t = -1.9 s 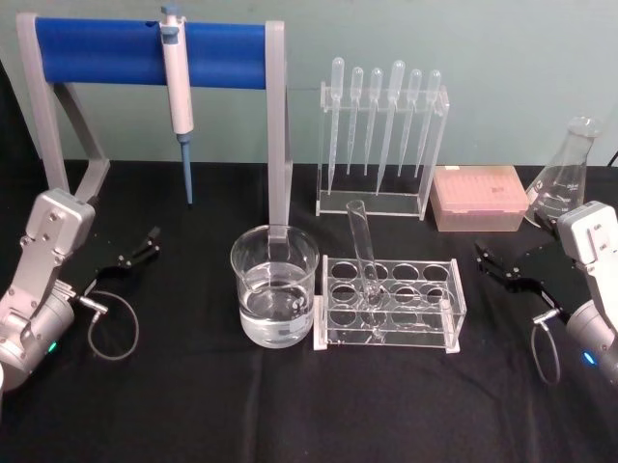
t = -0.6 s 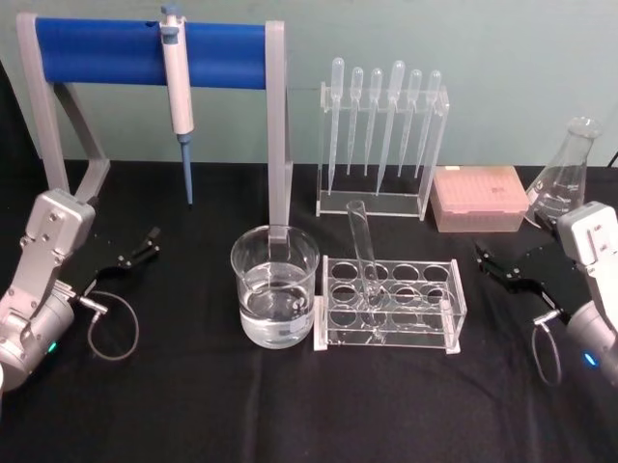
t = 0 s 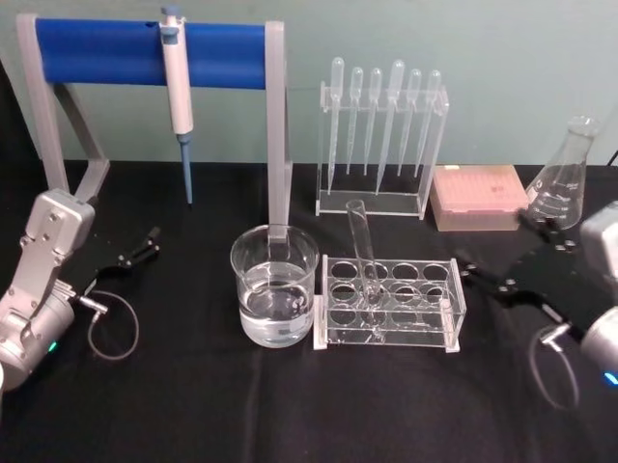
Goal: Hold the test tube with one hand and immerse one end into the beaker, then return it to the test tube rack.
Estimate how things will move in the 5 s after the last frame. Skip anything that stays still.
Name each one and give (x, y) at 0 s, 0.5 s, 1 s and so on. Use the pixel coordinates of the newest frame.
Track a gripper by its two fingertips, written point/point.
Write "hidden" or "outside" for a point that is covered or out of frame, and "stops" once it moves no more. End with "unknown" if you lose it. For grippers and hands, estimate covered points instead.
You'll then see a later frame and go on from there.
clear glass test tube: (367, 271) (367, 271) (367, 271) (367, 271) (369, 265) (384, 220) (387, 215) stops
robot's right gripper: (459, 260)/(515, 220) (374, 259)/(420, 214) (339, 266)/(380, 221) (343, 260)/(370, 232) (355, 246)/(365, 235) (373, 202)/(385, 192) (377, 194)/(390, 185) stops

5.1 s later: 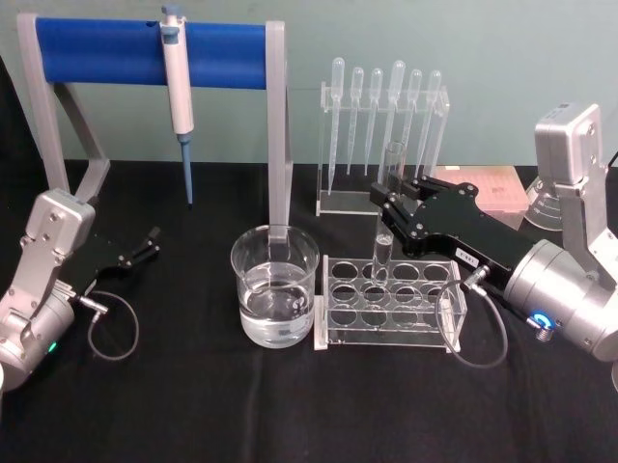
clear glass test tube: (387, 214) (387, 214) (387, 214) (380, 206) (372, 197) (315, 177) (278, 206) (276, 244) (279, 252) stops
robot's right gripper: (377, 195)/(389, 185) (377, 195)/(389, 185) (377, 195)/(389, 185) (377, 195)/(389, 185) (369, 181)/(381, 172) (297, 149)/(309, 139) (264, 184)/(276, 174) (264, 226)/(275, 216) (268, 233)/(279, 223) stops

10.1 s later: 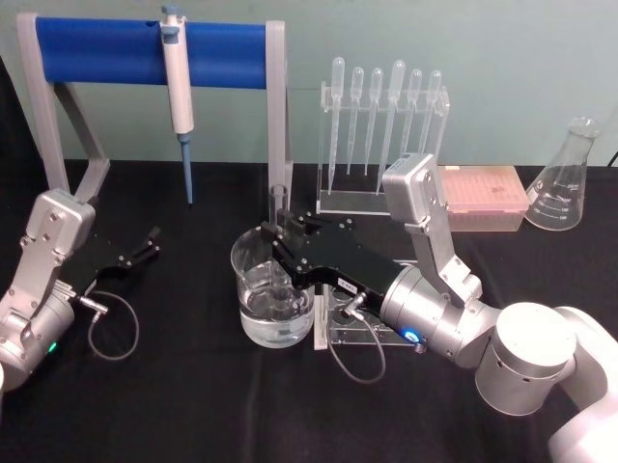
clear glass test tube: (280, 254) (280, 254) (280, 254) (280, 254) (280, 254) (280, 254) (280, 254) (280, 254) (280, 254) (280, 254) (279, 240)

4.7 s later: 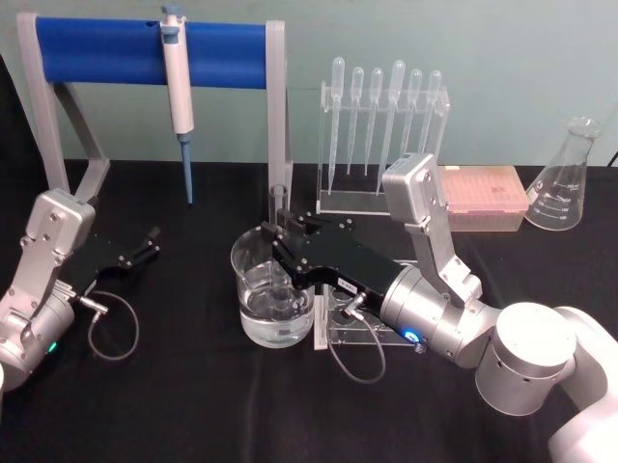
clear glass test tube: (280, 254) (279, 230) (299, 188) (351, 168) (384, 210) (386, 228) (382, 240) (375, 256) (371, 266) stops
robot's right gripper: (268, 232)/(279, 223) (268, 230)/(279, 221) (271, 156)/(284, 145) (358, 146)/(372, 136) (374, 195)/(387, 186) (377, 208)/(389, 199) (371, 220)/(383, 211) (363, 236)/(375, 227) (357, 247)/(371, 236) (369, 269)/(407, 241) (462, 267)/(520, 244)

